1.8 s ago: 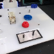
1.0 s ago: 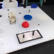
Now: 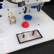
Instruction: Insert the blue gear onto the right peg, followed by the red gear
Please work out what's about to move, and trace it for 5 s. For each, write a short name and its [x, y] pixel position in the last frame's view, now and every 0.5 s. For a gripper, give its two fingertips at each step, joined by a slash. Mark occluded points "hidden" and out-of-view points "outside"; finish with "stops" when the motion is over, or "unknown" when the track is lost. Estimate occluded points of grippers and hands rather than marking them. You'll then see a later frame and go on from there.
blue gear: [28, 17] [28, 17] [28, 17] [28, 17] [30, 16] [31, 15] [32, 15] [34, 15] [36, 19] [36, 25] [36, 31]
gripper: [26, 12]/[38, 10] [24, 16]/[35, 15] [24, 19]/[35, 17] [24, 19]/[34, 17] [26, 18]/[33, 17] [27, 16]/[34, 15] [28, 16]/[36, 14] [29, 16]/[39, 15] [30, 20]/[40, 19] [31, 28]/[42, 27] [30, 34]/[41, 32]

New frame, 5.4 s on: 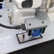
blue gear: [36, 32] [35, 32] [35, 31] [34, 31] [35, 30] [35, 30] [35, 31] [34, 32] [34, 34] [34, 34] [33, 34]
gripper: [30, 34]/[40, 33] [30, 32]/[41, 30] [29, 32]/[40, 30] [28, 33]/[39, 31] [29, 33]/[39, 31] [29, 32]/[40, 30] [29, 33]/[39, 31] [29, 35]/[39, 33] [28, 37]/[38, 35] [29, 37]/[38, 35] [27, 33]/[42, 30]

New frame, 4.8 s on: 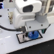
red gear: hidden [25, 25] [25, 25] [25, 25] [25, 25] [25, 25] [25, 25] [25, 25] [25, 25] [25, 25] [27, 24]
gripper: [27, 36]/[41, 33] [27, 27]/[42, 25] [24, 22]/[39, 20] [22, 21]/[35, 19] [21, 22]/[34, 20] [20, 22]/[33, 21] [19, 23]/[33, 21] [19, 24]/[32, 22] [19, 25]/[32, 23] [19, 26]/[32, 24] [22, 25]/[30, 24]

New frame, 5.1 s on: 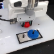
red gear: [27, 24] [28, 22] [30, 20] [33, 22] [35, 26] [35, 30] [35, 30] [35, 31] [34, 31] [34, 31] [34, 32]
gripper: [23, 25]/[30, 24] [24, 23]/[31, 22] [26, 21]/[33, 20] [29, 23]/[36, 22] [31, 28]/[38, 26] [30, 31]/[38, 30] [30, 32]/[37, 30] [30, 31]/[37, 30] [30, 31]/[37, 30] [29, 34]/[36, 33] [29, 34]/[36, 33]

